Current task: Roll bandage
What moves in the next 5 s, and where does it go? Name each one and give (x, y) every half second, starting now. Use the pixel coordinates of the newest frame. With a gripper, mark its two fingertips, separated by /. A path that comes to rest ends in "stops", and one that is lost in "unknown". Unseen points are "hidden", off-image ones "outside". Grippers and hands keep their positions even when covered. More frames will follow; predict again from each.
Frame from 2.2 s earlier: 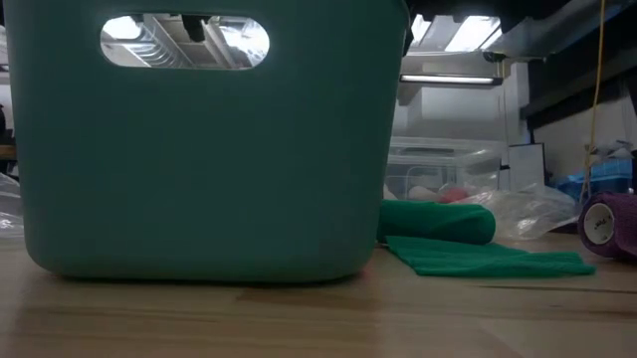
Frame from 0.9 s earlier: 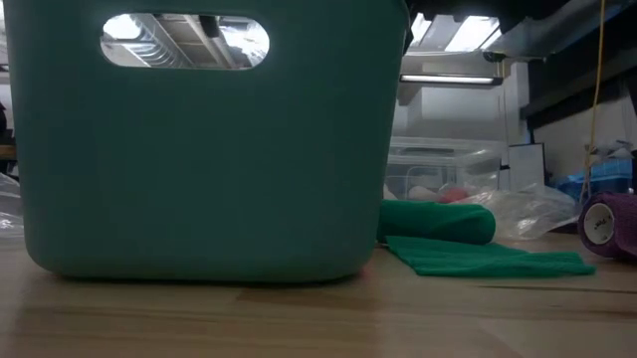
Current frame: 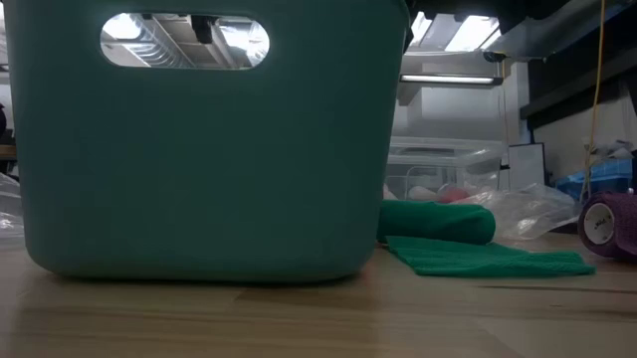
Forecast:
clear plastic zip bag: hidden hidden hidden hidden hidden hidden hidden (289, 55) (343, 55) (374, 58) (383, 62)

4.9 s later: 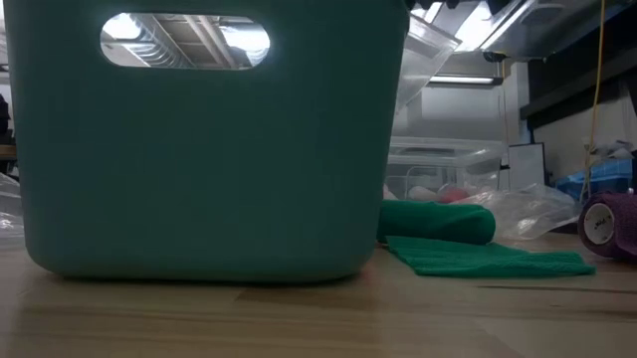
clear plastic zip bag: (383, 62) (384, 62) (382, 59) (379, 56) (373, 48) (360, 35) hidden hidden hidden (345, 41) (325, 44)
robot's right gripper: outside outside outside outside outside outside outside outside outside outside/(399, 1) outside

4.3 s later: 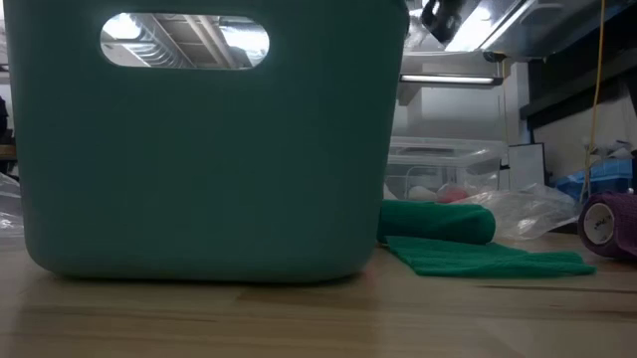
clear plastic zip bag: (353, 40) (333, 43) (314, 46) (294, 50) hidden hidden hidden hidden hidden (400, 68) (405, 69)
robot's left gripper: outside outside outside outside outside outside outside outside outside outside (226, 48)/(226, 41)
robot's right gripper: outside outside outside outside/(366, 21) outside/(363, 16) outside/(361, 4) outside outside (384, 55)/(384, 55) (432, 31)/(432, 31) (461, 51)/(461, 51)

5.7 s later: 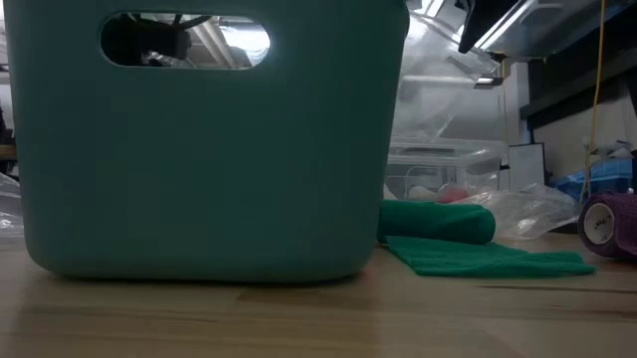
robot's left gripper: (146, 128)/(132, 131) (145, 162)/(125, 169) (157, 175)/(138, 185) (161, 164)/(145, 173) (144, 167)/(127, 175) (136, 177)/(118, 185) (138, 176)/(122, 184) (148, 177)/(134, 185) (150, 179)/(137, 186) stops

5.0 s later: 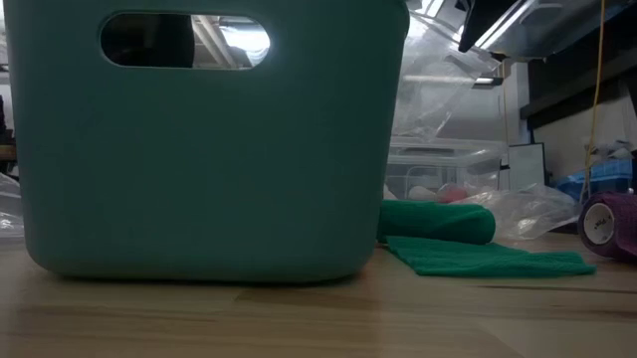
green plastic basket: (207, 125) (219, 126) (226, 126) (226, 126) (226, 126) (226, 126) (226, 126) (226, 126) (220, 128) (212, 131) (211, 133)
robot's left gripper: (147, 180)/(140, 185) (178, 184)/(161, 197) (165, 186)/(146, 200) (159, 165)/(140, 177) (159, 173)/(141, 186) (164, 175)/(148, 187) (164, 181)/(147, 192) (171, 185)/(157, 199) (173, 189)/(166, 197) (179, 188)/(179, 188) (192, 142)/(192, 142)

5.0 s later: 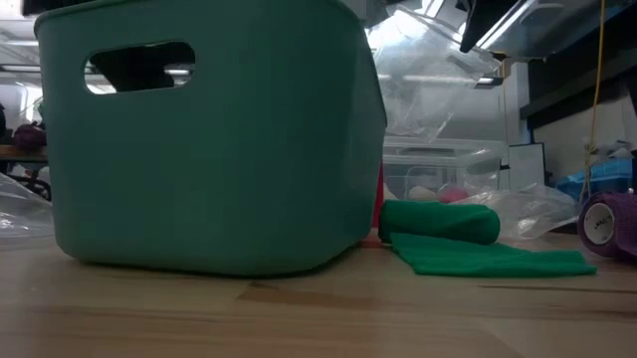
clear plastic zip bag: (420, 74) (399, 93) (382, 99) (364, 84) (346, 67) (342, 66) (349, 73) (381, 91) (414, 109) (406, 111) (392, 110)
orange bandage roll: hidden hidden hidden hidden (336, 12) (346, 7) (354, 2) hidden hidden hidden (366, 51)
robot's left gripper: (193, 137)/(193, 137) outside outside outside outside outside outside (314, 1)/(314, 1) (305, 31)/(305, 31) (313, 22)/(313, 22) (313, 20)/(313, 20)
robot's right gripper: (464, 51)/(464, 51) (444, 71)/(444, 71) (421, 75)/(421, 75) (396, 59)/(396, 58) (384, 51)/(383, 50) (381, 53)/(381, 53) (377, 54)/(377, 54) (384, 59)/(384, 59) (396, 65)/(395, 65) (389, 62)/(389, 62) (379, 55)/(379, 55)

